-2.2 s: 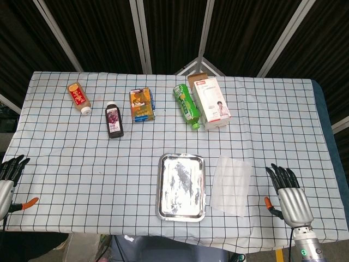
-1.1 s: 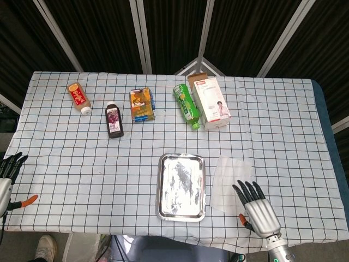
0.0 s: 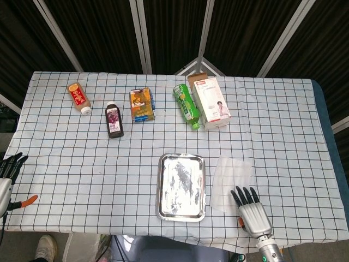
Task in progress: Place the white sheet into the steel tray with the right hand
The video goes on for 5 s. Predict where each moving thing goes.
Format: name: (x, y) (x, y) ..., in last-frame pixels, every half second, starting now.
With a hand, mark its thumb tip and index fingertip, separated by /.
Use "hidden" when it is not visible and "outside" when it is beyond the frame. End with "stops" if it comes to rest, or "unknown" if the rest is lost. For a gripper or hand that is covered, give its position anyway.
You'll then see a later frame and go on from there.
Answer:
white translucent sheet: (231, 186) (231, 186) (231, 186) (232, 185) (232, 184) (234, 182) (227, 182) (208, 184) (194, 189) (189, 193) (183, 198)
right robot hand: (240, 218)/(231, 191) (239, 218)/(230, 191) (239, 217)/(231, 190) (238, 215)/(231, 188) (236, 209)/(232, 197) (230, 201)/(230, 199) (218, 195)/(218, 193) (201, 191)/(201, 189) (192, 198)/(192, 196) (187, 209)/(187, 207) (183, 215)/(182, 213)

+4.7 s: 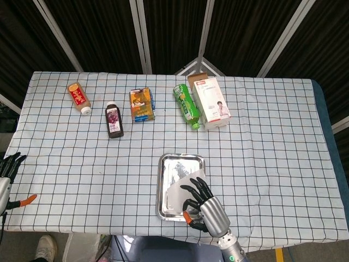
white translucent sheet: (188, 193) (179, 200) (174, 206) (176, 201) (177, 194) (176, 187) stops
right robot hand: (185, 212)/(184, 210) (181, 217)/(180, 215) (179, 219)/(178, 218) (182, 218)/(181, 216) (183, 215)/(175, 202) (189, 217)/(180, 192) (210, 216)/(195, 193) (215, 215)/(194, 195) (205, 213)/(183, 195) (201, 214)/(179, 198) (197, 214)/(176, 199)

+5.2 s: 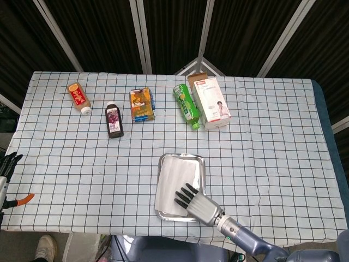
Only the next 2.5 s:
robot's right hand: (184, 200) (187, 201) (189, 201) (189, 202) (189, 200) (189, 195)

